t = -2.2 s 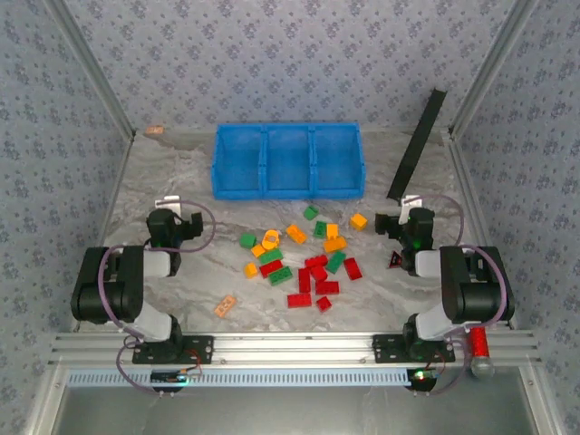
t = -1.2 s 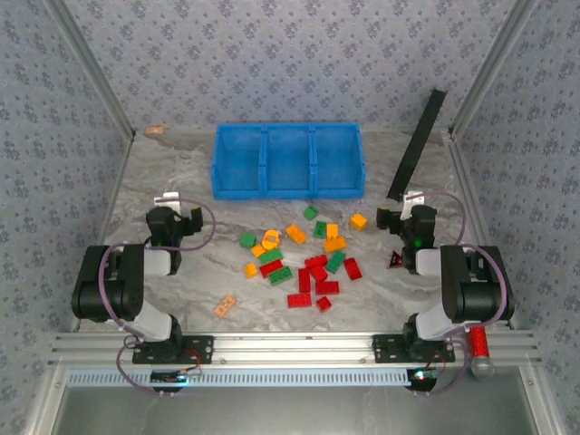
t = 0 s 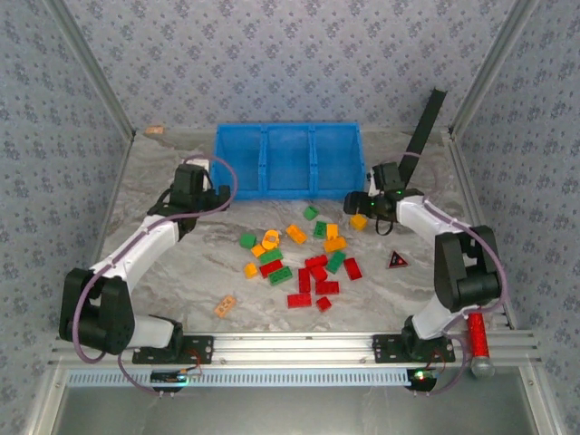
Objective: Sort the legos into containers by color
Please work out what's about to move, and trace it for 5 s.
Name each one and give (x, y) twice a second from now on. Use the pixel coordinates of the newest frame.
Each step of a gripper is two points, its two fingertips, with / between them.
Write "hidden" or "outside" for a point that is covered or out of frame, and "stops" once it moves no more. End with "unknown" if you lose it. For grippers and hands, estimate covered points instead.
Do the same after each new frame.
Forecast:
orange square brick: (359, 221) (359, 221) (359, 219) (358, 216) hidden hidden (334, 179) stops
robot's left gripper: (188, 190)/(221, 191) (190, 197)/(224, 198) (191, 199)/(225, 199) (192, 196)/(226, 196) (215, 235)/(247, 235) (235, 235)/(267, 240) (248, 230)/(278, 237) (260, 231)/(284, 238) (271, 236)/(282, 239) (294, 209)/(306, 213) (328, 163)/(340, 168)
robot's right gripper: (350, 206)/(374, 210) (345, 216)/(367, 221) (352, 217)/(366, 221) (344, 181)/(359, 181) (329, 163)/(343, 161) (327, 167)/(341, 165) (325, 168)/(344, 165) (325, 163)/(344, 160) (339, 179)/(360, 176) (355, 227)/(375, 229) (353, 240)/(372, 243)

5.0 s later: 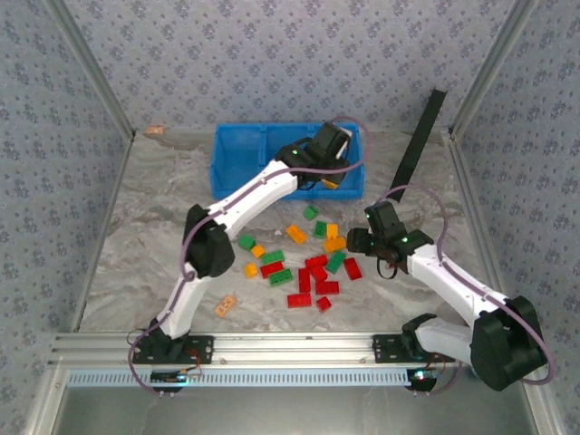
robot's left gripper: (328, 163)/(339, 168) (334, 159)/(345, 163) (334, 160)/(345, 162) (333, 164)/(347, 166) (336, 155)/(354, 158) (331, 124)/(352, 130) (319, 144)/(339, 153) (311, 147)/(331, 156) (247, 186)/(270, 194) (228, 235)/(251, 236) (233, 245)/(254, 237)
robot's right gripper: (353, 240)/(373, 243) (351, 240)/(371, 241) (350, 240)/(370, 240) (343, 241)/(364, 240) (337, 239)/(357, 238) (327, 236)/(347, 235) (323, 233)/(340, 233) (327, 228)/(336, 227) (331, 211)/(340, 210) (334, 174)/(343, 173) (330, 169)/(339, 168)

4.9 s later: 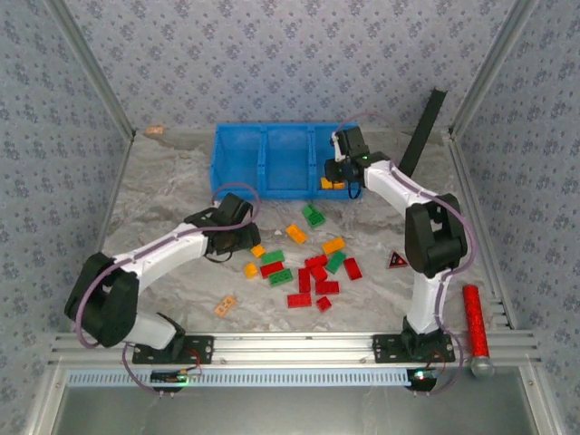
long orange brick: (333, 246) (333, 246) (333, 246) (333, 246) (333, 246) (333, 246) (333, 246) (333, 246) (335, 246) (337, 249) (334, 230)
robot's left gripper: (231, 244)/(253, 237) (236, 248)/(255, 238) (238, 250)/(252, 241) (241, 248)/(249, 243) (241, 192)/(251, 190) (238, 175)/(247, 173) (236, 177)/(244, 174) (236, 178)/(249, 174) (235, 172)/(249, 168) (225, 158)/(241, 155) (203, 214)/(222, 214)
robot's right gripper: (331, 171)/(339, 170) (331, 170)/(340, 169) (328, 169)/(342, 168) (333, 169)/(348, 167) (350, 205)/(368, 206) (344, 229)/(361, 237) (338, 233)/(355, 245) (334, 236)/(351, 249) (333, 239)/(347, 250) (336, 243)/(347, 249) (332, 223)/(342, 226)

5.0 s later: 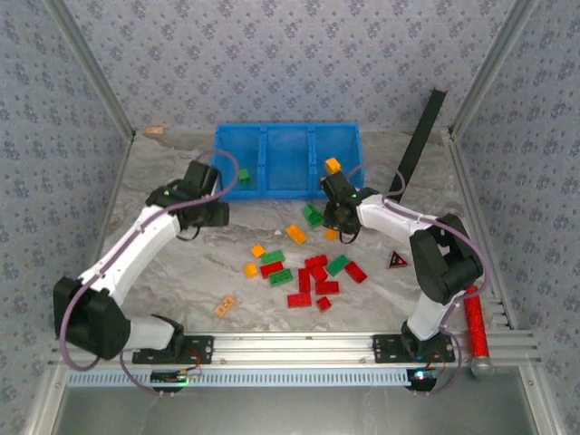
orange square brick: (333, 166) hidden hidden hidden hidden hidden (336, 150) (336, 150) (336, 150) hidden hidden
long orange brick: (334, 230) (337, 186) (334, 177) (336, 174) (337, 171) (337, 169) (337, 169) (337, 169) (337, 169) hidden hidden
robot's left gripper: (203, 215)/(222, 215) (220, 257)/(239, 259) (234, 263)/(252, 266) (240, 264)/(259, 266) (246, 265)/(263, 265) (242, 270)/(259, 270) (243, 270)/(254, 270) (268, 228)/(277, 228) (323, 170)/(331, 172) (336, 171)/(345, 173) (333, 172)/(345, 174)
robot's right gripper: (332, 222)/(342, 225) (335, 176)/(345, 177) (333, 166)/(342, 165) (337, 165)/(348, 164) (331, 163)/(348, 161) (336, 153)/(351, 151) (348, 163)/(365, 163) (359, 231)/(379, 233) (343, 255)/(364, 255) (349, 264)/(370, 265) (348, 269)/(369, 271)

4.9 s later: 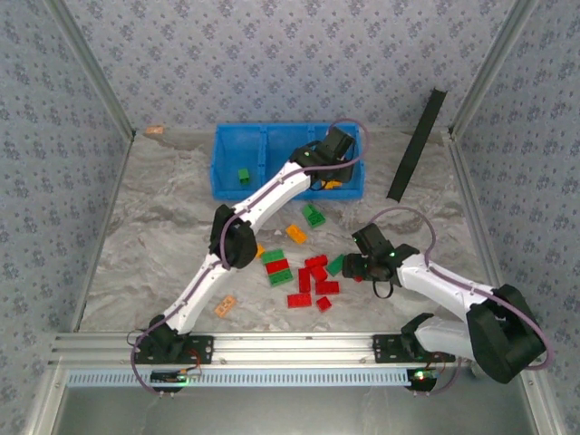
long red brick: (355, 272) hidden hidden hidden hidden hidden hidden hidden hidden (290, 179) (290, 179)
red square brick: (324, 304) (324, 304) (324, 304) (324, 304) (324, 304) (324, 304) (324, 304) (324, 304) (325, 304) (326, 304) (352, 315)
robot's left gripper: (334, 169)/(345, 171) (330, 173)/(343, 174) (332, 148)/(347, 151) (314, 147)/(331, 152) (235, 215)/(255, 219) (227, 274)/(246, 275) (254, 294)/(274, 296) (281, 295)/(303, 299) (282, 296)/(309, 301) (286, 298)/(312, 302) (287, 300)/(305, 302)
robot's right gripper: (349, 268)/(370, 270) (347, 270)/(366, 272) (346, 271)/(361, 273) (351, 266)/(359, 267) (327, 192)/(335, 191) (285, 172)/(291, 169) (285, 179)/(292, 175) (285, 181)/(297, 174) (283, 178)/(298, 169) (287, 172)/(301, 165) (306, 171)/(322, 164)

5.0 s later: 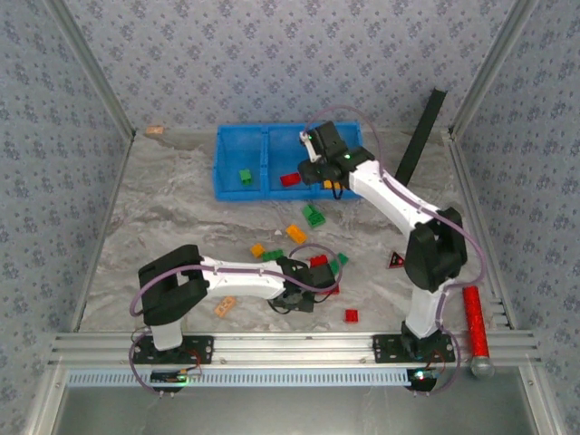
robot's left gripper: (287, 300)/(304, 302) (291, 293)/(299, 295) (291, 221)/(299, 222) (287, 172)/(295, 173) (288, 167)/(295, 167) (286, 168)/(296, 169) (285, 163)/(300, 165) (257, 141)/(278, 144) (197, 230)/(221, 230) (199, 255)/(224, 252) (224, 262)/(249, 261)
robot's right gripper: (307, 171)/(322, 165) (344, 220)/(366, 217) (353, 278)/(375, 282) (345, 300)/(368, 304) (343, 309)/(367, 312) (344, 311)/(365, 314) (353, 313)/(365, 314) (346, 270)/(356, 271) (302, 167)/(312, 165) (283, 168)/(291, 165) (285, 175)/(297, 170)

